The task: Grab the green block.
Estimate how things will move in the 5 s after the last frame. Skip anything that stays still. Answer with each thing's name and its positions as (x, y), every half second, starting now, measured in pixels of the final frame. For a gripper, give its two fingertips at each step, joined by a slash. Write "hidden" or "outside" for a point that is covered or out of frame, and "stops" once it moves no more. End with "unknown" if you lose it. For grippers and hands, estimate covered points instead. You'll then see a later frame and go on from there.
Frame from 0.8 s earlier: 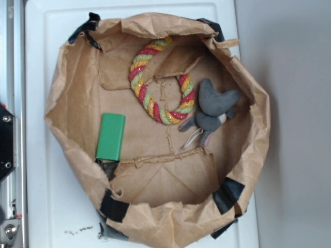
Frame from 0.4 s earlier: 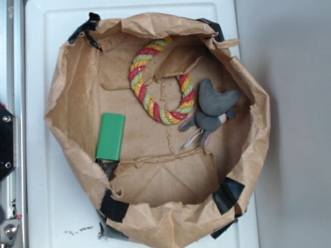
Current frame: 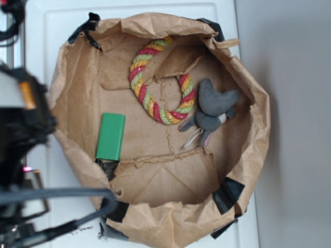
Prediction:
robot's right gripper: (21, 119)/(36, 202) (83, 108)/(125, 169) (84, 108)/(127, 168) (111, 140)/(164, 175) (133, 122)/(183, 145) (136, 115)/(184, 138) (128, 114)/(175, 138) (103, 121)/(151, 144) (91, 124)/(140, 144) (81, 127)/(126, 146) (76, 129)/(120, 148)

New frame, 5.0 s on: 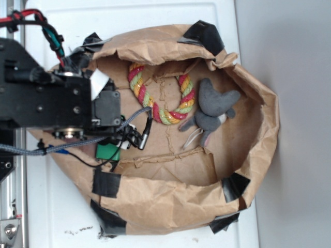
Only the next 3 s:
robot's right gripper: (76, 129)/(120, 148) (77, 132)/(122, 150) (77, 133)/(122, 150) (83, 133)/(126, 151) (93, 128)/(135, 144) (104, 134)/(144, 148) (112, 136)/(142, 145)

